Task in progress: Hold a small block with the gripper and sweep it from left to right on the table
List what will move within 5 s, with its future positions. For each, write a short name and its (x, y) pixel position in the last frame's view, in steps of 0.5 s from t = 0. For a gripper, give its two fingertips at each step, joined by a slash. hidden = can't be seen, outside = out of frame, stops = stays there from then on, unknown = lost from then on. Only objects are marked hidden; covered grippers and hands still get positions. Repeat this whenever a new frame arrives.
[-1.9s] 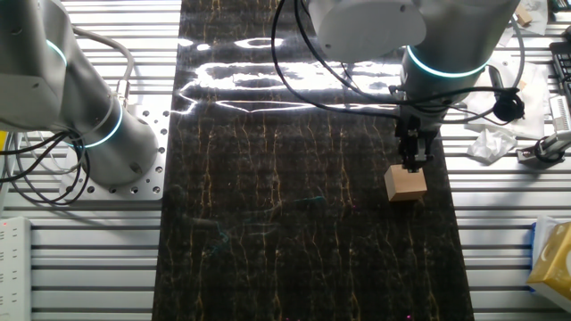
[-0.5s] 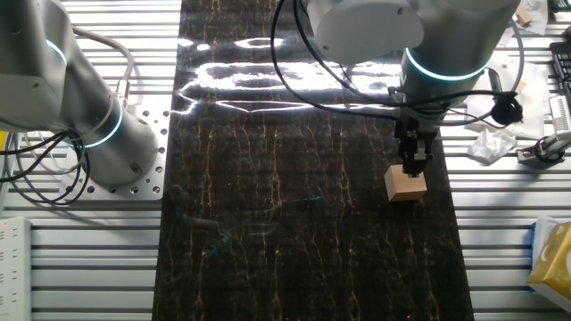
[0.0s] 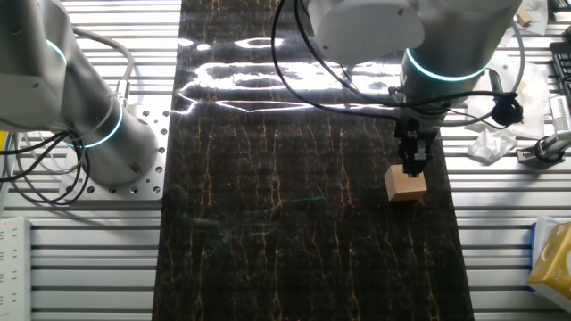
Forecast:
gripper: (404, 143)/(408, 170) (404, 143)/(408, 169) (405, 143)/(408, 170) (406, 144)/(412, 180) (411, 153)/(417, 189) (414, 157)/(421, 193) (417, 157)/(424, 193) (417, 158)/(424, 194) (417, 158)/(424, 194) (418, 157)/(424, 193) (416, 162)/(421, 190)

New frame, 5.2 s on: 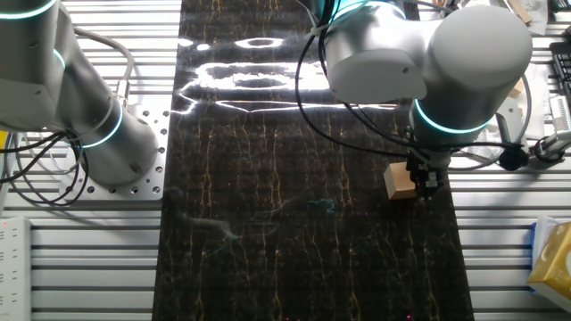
wooden block: (404, 180) (404, 180) (404, 180) (404, 179) (402, 175) (400, 168) (399, 161) (396, 155) (394, 152) (392, 146) (388, 139)
gripper: (415, 163)/(419, 190) (415, 157)/(420, 192) (415, 154)/(419, 191) (414, 154)/(418, 190) (415, 150)/(417, 186) (414, 144)/(415, 179) (413, 137)/(413, 172) (412, 131)/(411, 165) (411, 127)/(410, 162) (409, 121)/(406, 155) (408, 115)/(403, 149)

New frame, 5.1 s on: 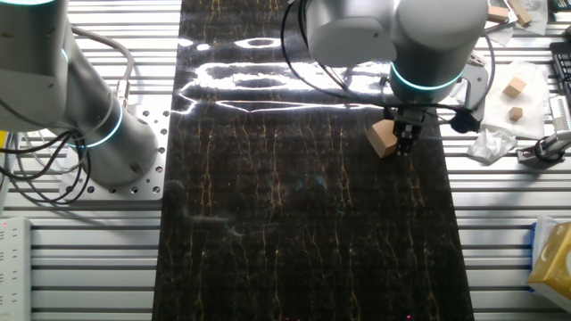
wooden block: (387, 137) (385, 133) (384, 130) (383, 127) (382, 125) (381, 125) stops
gripper: (407, 114)/(403, 148) (407, 110)/(401, 143) (409, 103)/(402, 136) (407, 102)/(403, 134) (405, 107)/(402, 132) (399, 110)/(396, 135) (395, 113)/(391, 137) (394, 112)/(390, 137) (393, 111)/(388, 140) stops

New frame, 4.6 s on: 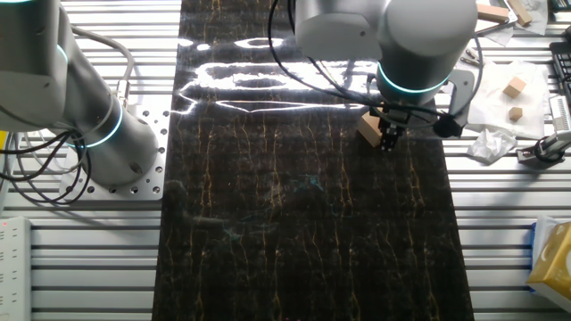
gripper: (394, 108)/(387, 142) (394, 107)/(387, 141) (398, 102)/(391, 136) (401, 97)/(393, 131) (401, 93)/(394, 126) (401, 91)/(395, 124) (400, 91)/(396, 124) (398, 92)/(398, 123) (394, 93)/(401, 123) (394, 98)/(401, 120) (392, 93)/(403, 123)

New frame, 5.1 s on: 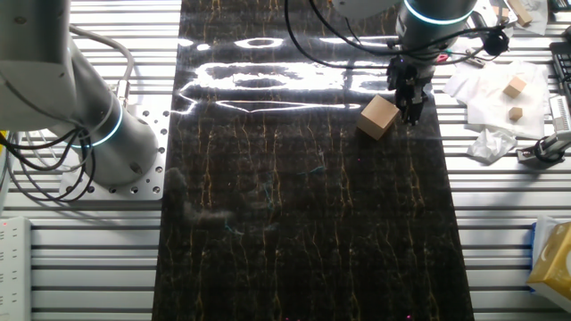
gripper: (392, 93)/(403, 123) (392, 93)/(404, 123) (392, 93)/(404, 123) (392, 94)/(404, 123) (392, 94)/(404, 123) (392, 94)/(405, 123) (392, 93)/(404, 123) (389, 95)/(400, 125) (388, 93)/(399, 126) (386, 89)/(398, 129) (380, 91)/(393, 130)

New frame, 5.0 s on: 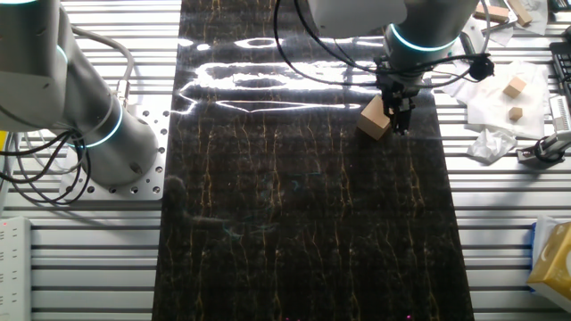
wooden block: (378, 118) (377, 114) (375, 110) (374, 104) (370, 93) (367, 87) (364, 83) (361, 79) stops
gripper: (380, 91)/(393, 130) (376, 92)/(387, 131) (375, 88)/(384, 127) (376, 77)/(384, 116) (378, 66)/(384, 104) (378, 56)/(384, 94) (377, 49)/(381, 86) (377, 46)/(380, 83) (377, 44)/(380, 81) (376, 54)/(379, 83) (372, 62)/(377, 93)

